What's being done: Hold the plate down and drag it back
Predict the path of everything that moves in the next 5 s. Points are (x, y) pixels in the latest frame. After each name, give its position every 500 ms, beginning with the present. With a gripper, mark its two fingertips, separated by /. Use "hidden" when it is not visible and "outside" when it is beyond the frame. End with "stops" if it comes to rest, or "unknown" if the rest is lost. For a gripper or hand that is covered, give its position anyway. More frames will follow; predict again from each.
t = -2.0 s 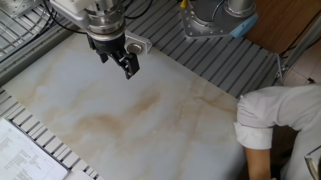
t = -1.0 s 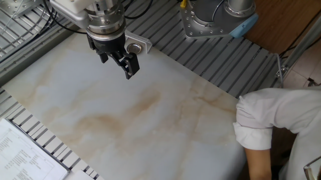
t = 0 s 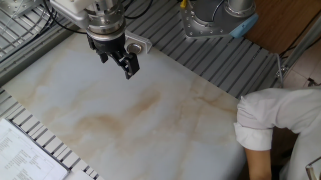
gripper: (124, 73)/(112, 64) (121, 73)/(120, 73) (121, 70)/(121, 70) (125, 66)/(117, 62) (126, 65)/(110, 58) (124, 63)/(109, 55) (127, 62)/(115, 54) (130, 60)/(121, 53) (132, 58)/(124, 51) (135, 56)/(127, 49) (135, 56)/(127, 50)

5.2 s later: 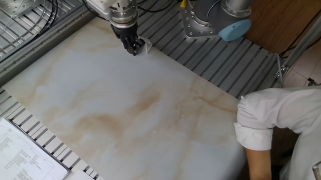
gripper: (135, 54)/(127, 47) (136, 54)/(127, 47) (136, 58)/(128, 51) (138, 57)/(130, 50) (138, 59)/(130, 53) (138, 58)/(129, 53) (139, 59)/(131, 54) (140, 56)/(131, 51) stops

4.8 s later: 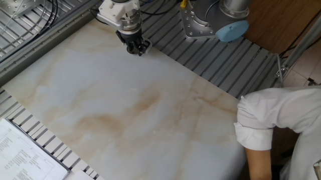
small round metal plate: (134, 48) (134, 48) (134, 48) (132, 50) (131, 52) (130, 53) (131, 67) (130, 71) stops
gripper: (140, 54)/(132, 50) (140, 55)/(132, 50) (140, 53)/(132, 49) (141, 56)/(133, 51) (137, 57)/(137, 57) (136, 61)/(136, 61) (136, 70)/(136, 70) (134, 75)/(134, 75) (133, 74)/(133, 74) (135, 82)/(135, 82) (137, 85)/(137, 85)

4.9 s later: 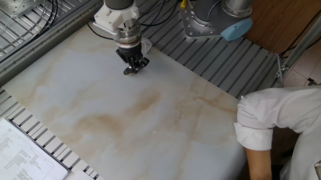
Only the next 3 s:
small round metal plate: (130, 71) (130, 83) (128, 92) (125, 99) (127, 109) (130, 118) (132, 126)
gripper: (133, 74)/(133, 74) (136, 83)/(136, 83) (137, 85)/(137, 85) (136, 86)/(136, 86) (131, 97)/(131, 96) (133, 101)/(132, 100) (136, 116)/(136, 116)

